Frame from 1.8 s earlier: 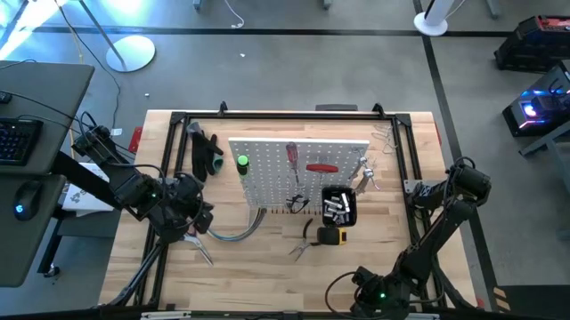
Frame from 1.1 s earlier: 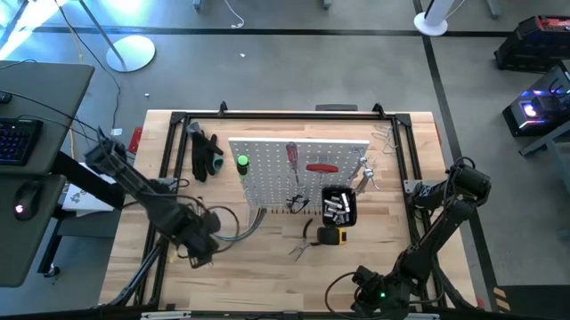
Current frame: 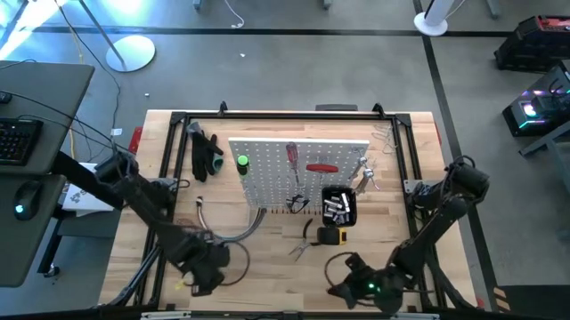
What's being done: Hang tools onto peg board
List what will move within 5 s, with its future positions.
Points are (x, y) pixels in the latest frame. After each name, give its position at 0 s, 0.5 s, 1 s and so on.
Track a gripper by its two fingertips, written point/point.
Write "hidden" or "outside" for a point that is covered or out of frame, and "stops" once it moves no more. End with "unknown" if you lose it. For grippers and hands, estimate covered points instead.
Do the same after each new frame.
black-handled needle-nose pliers: (305, 242) (305, 242) (305, 242) (305, 242) (305, 242) (307, 243) (308, 244) (308, 244) (308, 244) (313, 243) (334, 253)
white pegboard: (298, 173) (298, 173) (298, 173) (297, 173) (289, 167) (280, 163) (274, 160) stops
black and yellow tape measure: (331, 236) (331, 236) (331, 236) (331, 234) (322, 228) (316, 222) (313, 219) stops
black bin of sockets: (338, 206) (338, 206) (338, 206) (338, 205) (329, 200) (322, 194) (318, 190) stops
red-handled screwdriver: (294, 161) (294, 161) (294, 161) (293, 160) (282, 154) (273, 148) (267, 144) stops
red T-handle hex key: (322, 172) (322, 172) (322, 172) (321, 170) (312, 165) (303, 159) (297, 155) stops
green-capped tool: (242, 165) (242, 165) (242, 165) (241, 164) (232, 158) (224, 153) (218, 150) stops
black-framed safety glasses: (297, 204) (297, 204) (297, 204) (297, 203) (289, 198) (283, 193) (279, 190) stops
silver ratchet wrench: (364, 180) (364, 180) (364, 180) (364, 180) (355, 173) (345, 167) (339, 163) (339, 162) stops
robot's left gripper: (209, 260)/(209, 275) (200, 291)/(201, 304) (219, 277)/(220, 288) (228, 216)/(232, 225) (230, 218)/(235, 227) (230, 216)/(235, 225) (228, 215)/(233, 224) (226, 220)/(231, 228) (225, 220)/(230, 227) (223, 219)/(229, 226) (236, 247)/(237, 252)
robot's right gripper: (328, 292)/(328, 292) (343, 262)/(343, 262) (344, 257)/(344, 257) (345, 242)/(345, 242) (332, 222)/(332, 222) (327, 224)/(327, 224) (331, 256)/(331, 256) (319, 265)/(320, 251) (318, 249)/(319, 235) (324, 246)/(324, 245) (350, 259)/(350, 258)

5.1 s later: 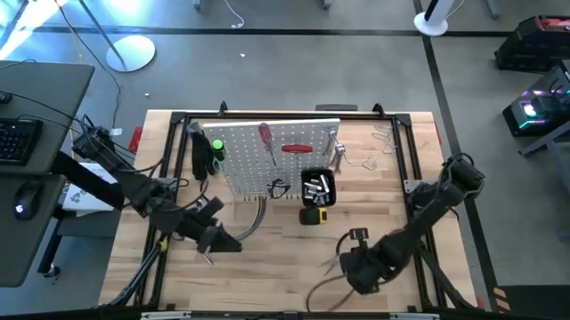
black-handled needle-nose pliers: (339, 255) (325, 246) (316, 257) (314, 262) (313, 265) (305, 258) (305, 256) (306, 248) (235, 180) (245, 183) (245, 189)
robot's left gripper: (242, 246)/(243, 250) (291, 247)/(294, 243) (299, 272)/(303, 267) (299, 275)/(301, 272) (298, 275)/(300, 274) (299, 274)/(301, 273) (302, 268)/(302, 268) (300, 263)/(300, 264) (244, 197)/(244, 198) (249, 197)/(249, 199) (246, 214)/(247, 215)
robot's right gripper: (352, 262)/(351, 261) (341, 250)/(341, 248) (330, 258)/(330, 256) (330, 264)/(329, 262) (331, 267)/(330, 266) (320, 258)/(319, 256) (320, 259)/(319, 258) (326, 255)/(323, 236) (327, 236)/(331, 218) (285, 241)/(290, 223) (250, 220)/(254, 203)

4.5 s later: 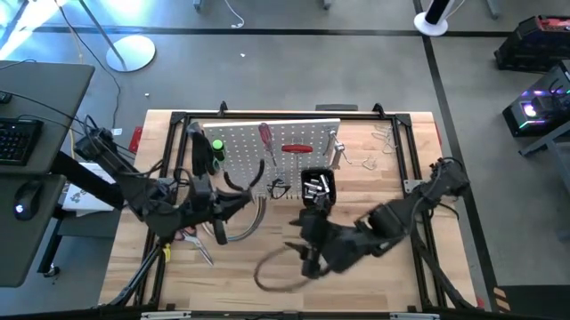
black-handled needle-nose pliers: (245, 183) (245, 189) (244, 194) (245, 198) (248, 200) (260, 205) (274, 212) (289, 218) (269, 195) (254, 200) (251, 193)
robot's left gripper: (249, 197)/(249, 199) (246, 214)/(247, 215) (249, 207)/(250, 208) (250, 207)/(251, 208) (242, 217)/(243, 224) (220, 215)/(221, 222) (210, 202)/(210, 209) (208, 186)/(209, 192) (208, 187)/(209, 192) (210, 198)/(210, 204) (210, 199)/(211, 206)
robot's right gripper: (285, 241)/(290, 223) (250, 220)/(254, 203) (242, 217)/(245, 203) (242, 210)/(243, 204) (250, 207)/(250, 205) (242, 215)/(242, 213) (247, 204)/(247, 202) (276, 213)/(276, 211) (259, 193)/(259, 192) (248, 192)/(248, 190) (255, 195)/(255, 193)

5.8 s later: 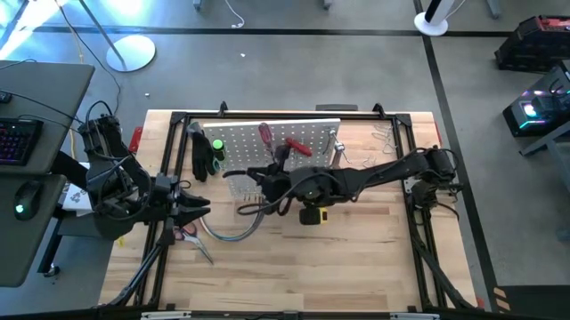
robot's left gripper: (210, 203)/(211, 210) (210, 203)/(211, 209) (210, 202)/(211, 209) (210, 202)/(211, 209) (210, 203)/(211, 209) (210, 205)/(211, 211) (208, 206)/(208, 213) (205, 215)/(204, 221) (208, 208)/(207, 214) (221, 194)/(223, 197) (228, 175)/(233, 172)
robot's right gripper: (248, 173)/(249, 171) (255, 172)/(255, 170) (252, 174)/(252, 172) (254, 172)/(255, 168) (256, 166)/(258, 162) (255, 164)/(255, 164) (252, 163)/(252, 163) (241, 179)/(241, 177) (239, 181)/(239, 178) (263, 168)/(269, 151) (284, 150)/(292, 134)

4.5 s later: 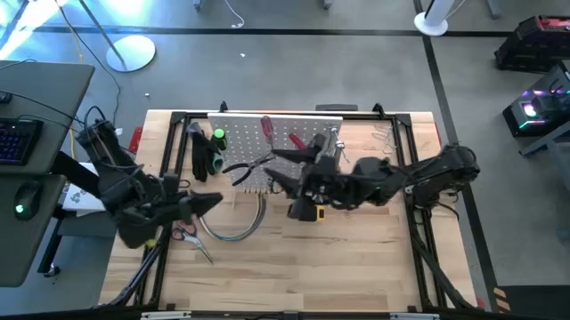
black-handled needle-nose pliers: (248, 167) (248, 167) (248, 167) (248, 167) (245, 167) (243, 166) (240, 163) stops
robot's left gripper: (221, 194)/(223, 197) (228, 175)/(233, 172) (228, 171)/(234, 167) (229, 165)/(234, 162) (231, 162)/(232, 161) (229, 161)/(230, 161) (234, 162)/(234, 162) (224, 155)/(224, 154) (223, 157)/(223, 157) (227, 153)/(228, 154) (233, 151)/(234, 152)
robot's right gripper: (263, 168)/(269, 151) (284, 150)/(292, 134) (282, 150)/(291, 134) (282, 150)/(291, 134) (282, 150)/(291, 134) (282, 156)/(290, 140) (280, 174)/(286, 158) (281, 175)/(287, 160) (281, 176)/(287, 162) (275, 188)/(280, 173) (274, 188)/(280, 174)

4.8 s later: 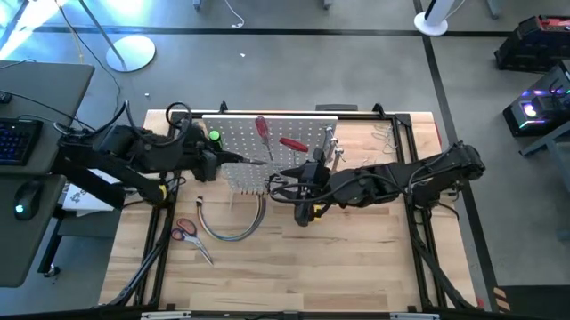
black-handled needle-nose pliers: (239, 160) (241, 159) (243, 158) (234, 152) (235, 152) (232, 150) (226, 148) (231, 150) (239, 152) stops
green-capped tool: (215, 141) (218, 137) (221, 132) (215, 131) (215, 131) (216, 130) (216, 128) (217, 130) (219, 132) stops
robot's left gripper: (232, 153)/(233, 154) (233, 147)/(234, 148) (244, 152)/(245, 153) (232, 144)/(234, 145) (236, 146)/(237, 147) (232, 145)/(233, 145) (227, 144)/(228, 145) (226, 139)/(227, 140) (238, 147)/(239, 147) (237, 147)/(239, 148) (243, 149)/(244, 150)

